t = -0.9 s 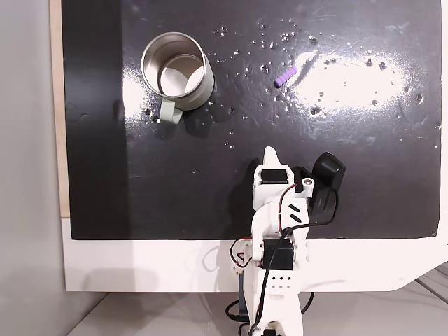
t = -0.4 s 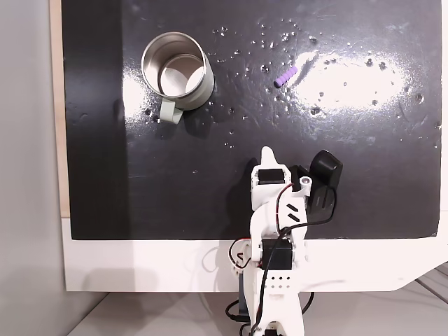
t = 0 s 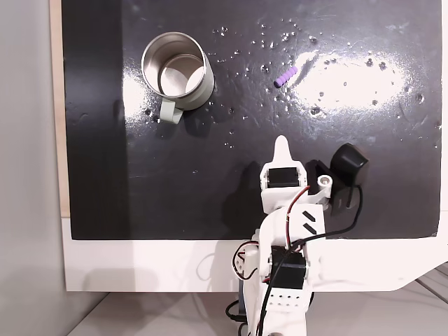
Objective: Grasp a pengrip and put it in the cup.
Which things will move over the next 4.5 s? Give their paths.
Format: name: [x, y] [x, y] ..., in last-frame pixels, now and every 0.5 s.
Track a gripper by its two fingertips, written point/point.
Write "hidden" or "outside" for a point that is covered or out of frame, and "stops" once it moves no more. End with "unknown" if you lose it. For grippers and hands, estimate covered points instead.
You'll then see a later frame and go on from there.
gripper: [284, 143]/[284, 143] [311, 109]/[311, 109] [321, 85]/[320, 81] [309, 80]/[302, 59] [299, 81]/[292, 62] [289, 83]/[288, 80] [295, 66]/[294, 66] [259, 42]/[258, 41] [185, 55]/[185, 54] [180, 61]/[168, 48]

